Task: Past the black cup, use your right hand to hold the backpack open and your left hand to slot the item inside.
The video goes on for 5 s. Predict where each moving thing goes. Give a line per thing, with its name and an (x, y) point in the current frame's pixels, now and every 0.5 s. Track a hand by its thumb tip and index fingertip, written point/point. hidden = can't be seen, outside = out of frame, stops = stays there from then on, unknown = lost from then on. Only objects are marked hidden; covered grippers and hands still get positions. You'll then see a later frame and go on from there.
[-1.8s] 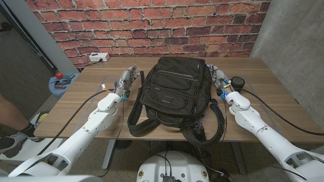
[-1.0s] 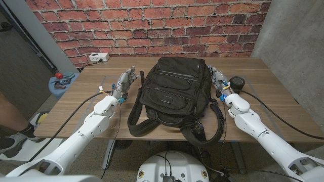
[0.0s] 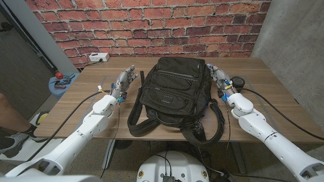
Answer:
left robot hand: (138, 74)/(134, 65) (138, 74)/(134, 64) (137, 74)/(134, 64) (137, 74)/(133, 64) (134, 76)/(130, 66) (131, 77)/(127, 66) (129, 77)/(126, 67) (127, 80)/(125, 70) (126, 82)/(124, 72) stops
right robot hand: (210, 73)/(208, 64) (211, 74)/(209, 64) (211, 74)/(210, 65) (211, 75)/(211, 66) (211, 76)/(211, 67) (211, 76)/(211, 67) (210, 72)/(210, 69) (209, 75)/(210, 71) (208, 78)/(210, 73) (206, 82)/(210, 76) (204, 86)/(209, 79)

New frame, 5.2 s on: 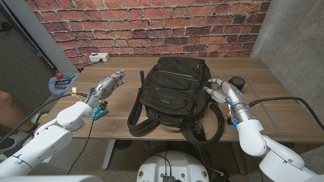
right robot hand: (204, 88)/(209, 80) (198, 95)/(204, 86) (196, 98)/(201, 89) (194, 103)/(200, 93) (192, 108)/(198, 96) (190, 112)/(195, 99) (188, 114)/(192, 100) (185, 116)/(190, 101) (183, 118)/(187, 102) (184, 118)/(186, 103) (184, 118)/(185, 105)

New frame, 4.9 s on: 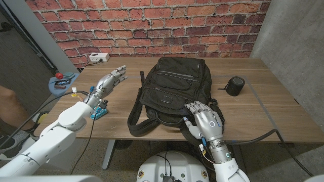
left robot hand: (128, 77)/(126, 66) (129, 76)/(127, 66) (129, 77)/(128, 66) (129, 78)/(128, 67) (129, 78)/(127, 68) (128, 79)/(126, 69) (128, 79)/(125, 69) (127, 80)/(125, 70) (123, 78)/(122, 72) (121, 81)/(120, 75) (120, 85)/(119, 79)
right robot hand: (184, 118)/(185, 105) (184, 117)/(184, 106) (186, 116)/(185, 107) (185, 113)/(185, 104) (185, 112)/(185, 104) (186, 110)/(184, 105) (186, 108)/(183, 103) (186, 104)/(184, 100) (187, 100)/(184, 96) (187, 97)/(184, 93) (187, 94)/(184, 90)

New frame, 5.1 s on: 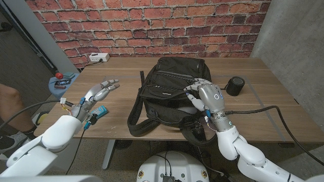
left robot hand: (119, 85)/(118, 80) (119, 86)/(118, 82) (121, 89)/(119, 85) (118, 93)/(114, 89) (111, 96)/(105, 92) (103, 99)/(96, 93) (98, 101)/(90, 96) (94, 103)/(85, 98) (90, 104)/(80, 98) (88, 104)/(77, 99) (87, 105)/(76, 100)
right robot hand: (187, 94)/(184, 89) (188, 88)/(185, 85) (189, 84)/(186, 81) (190, 81)/(186, 78) (190, 80)/(186, 76) (189, 79)/(186, 76) (189, 78)/(186, 75) (189, 76)/(186, 73) (189, 74)/(185, 71) stops

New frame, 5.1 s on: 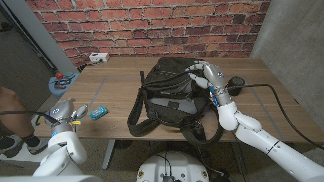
left robot hand: (87, 105)/(75, 100) (89, 106)/(77, 102) (91, 107)/(79, 103) (92, 106)/(82, 104) (94, 105)/(85, 104) (96, 104)/(87, 104) (97, 105)/(88, 105) (100, 106)/(90, 108) (103, 106)/(91, 110) (105, 108)/(92, 111) (107, 111)/(93, 111)
right robot hand: (189, 73)/(186, 70) (189, 73)/(186, 70) (190, 73)/(187, 69) (189, 72)/(186, 68) (190, 69)/(186, 66) (190, 65)/(187, 61) (189, 62)/(187, 59) stops

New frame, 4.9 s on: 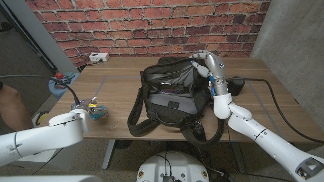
small teal case: (99, 112) (99, 112) (99, 112) (99, 112) (99, 112) (99, 113) (98, 114) (98, 114) (99, 113) (102, 111) (105, 109)
left robot hand: (107, 111)/(93, 111) (107, 112)/(93, 111) (106, 112)/(93, 110) (107, 112)/(94, 109) (108, 113)/(95, 109) (109, 114)/(94, 110) (108, 114)/(93, 111) (108, 112)/(93, 111) (108, 111)/(94, 109) (112, 108)/(97, 106) (115, 107)/(100, 105)

